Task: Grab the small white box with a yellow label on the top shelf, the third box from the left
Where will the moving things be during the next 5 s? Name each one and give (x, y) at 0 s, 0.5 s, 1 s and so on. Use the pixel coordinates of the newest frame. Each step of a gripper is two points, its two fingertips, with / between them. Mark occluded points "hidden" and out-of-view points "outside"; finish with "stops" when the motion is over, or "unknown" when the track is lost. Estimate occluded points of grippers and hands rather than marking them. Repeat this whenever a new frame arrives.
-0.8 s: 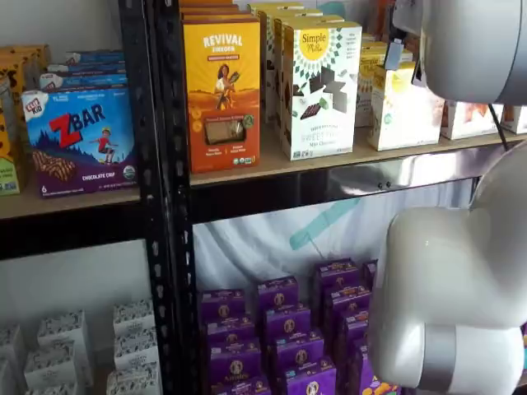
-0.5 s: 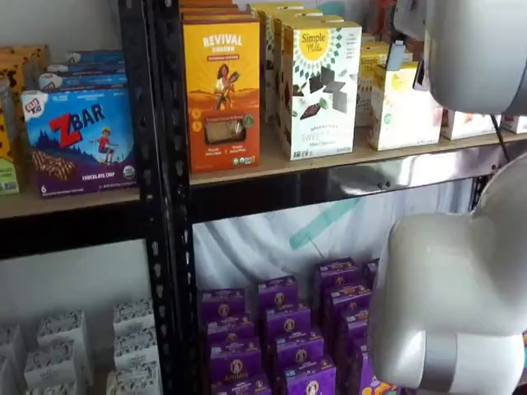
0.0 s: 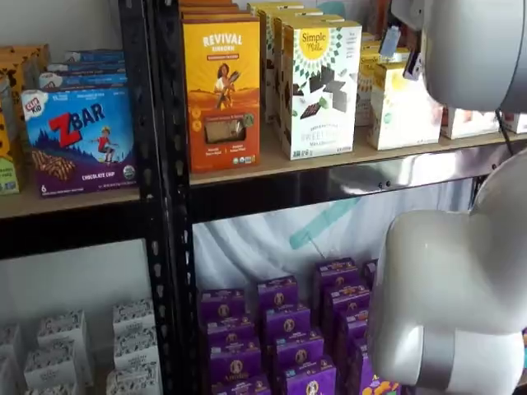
small white box with yellow label: (406, 107) (406, 107) (406, 107) (406, 107) (406, 107) (406, 107) (408, 107) (411, 107) (414, 107) (418, 116) (422, 128)
robot gripper: (385, 56)/(410, 79) (383, 53)/(405, 80) (387, 61)/(409, 87) (390, 70)/(413, 95) (392, 76)/(411, 97) (394, 81)/(408, 99) (397, 85)/(406, 99) (399, 85)/(409, 99) (401, 85)/(411, 99) (406, 91)/(416, 106) (411, 99)/(422, 114)

